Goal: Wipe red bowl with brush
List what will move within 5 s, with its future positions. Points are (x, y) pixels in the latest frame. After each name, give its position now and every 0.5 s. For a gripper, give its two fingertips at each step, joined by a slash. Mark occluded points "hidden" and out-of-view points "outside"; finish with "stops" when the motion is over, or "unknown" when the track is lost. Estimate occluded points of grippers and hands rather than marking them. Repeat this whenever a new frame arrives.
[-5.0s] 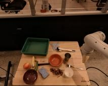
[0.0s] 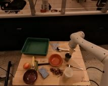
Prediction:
robot's right gripper: (70, 55)/(69, 46) (71, 52)/(68, 42) (70, 50)/(67, 41) (71, 51)/(68, 43) (71, 53)/(68, 45) (70, 55)/(67, 47) (68, 53)/(66, 50) (67, 51)/(67, 50) (67, 49)/(67, 49) (67, 49)/(67, 49) (68, 50)/(67, 49)

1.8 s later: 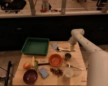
white dish brush with black bristles: (65, 50) (65, 50) (65, 50) (65, 49) (65, 49) (65, 49) (65, 49) (65, 49) (65, 50) (64, 51) (64, 52)
robot's right gripper: (71, 52)/(68, 44) (70, 54)/(67, 46) (68, 54)/(67, 49) (67, 51)/(67, 51) (67, 50)/(67, 49) (66, 49)/(66, 48) (67, 49)/(67, 49) (68, 50)/(68, 50) (68, 51)/(68, 50) (67, 52)/(67, 51) (66, 53)/(65, 53)

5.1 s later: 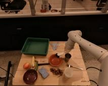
white dish brush with black bristles: (63, 53) (62, 54) (60, 55) (60, 56) (59, 56) (59, 56) (59, 56) (59, 56) (59, 55) (59, 55) (58, 57)
robot's right gripper: (66, 54)/(66, 53) (65, 55)/(64, 54) (63, 56)/(62, 56) (62, 56)/(62, 56) (61, 56)/(61, 55) (60, 56)/(60, 56) (60, 57)/(60, 57) (61, 56)/(60, 56) (61, 55)/(61, 55) (60, 54)/(59, 54) (56, 56)/(56, 55)

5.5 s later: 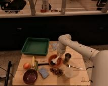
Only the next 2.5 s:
white dish brush with black bristles: (57, 58) (58, 56) (58, 55) (58, 56) (59, 57) (59, 58)
robot's right gripper: (59, 58)/(58, 58) (63, 56)/(62, 56) (59, 54)/(59, 54) (56, 56)/(55, 55) (59, 58)/(58, 58) (62, 56)/(61, 55)

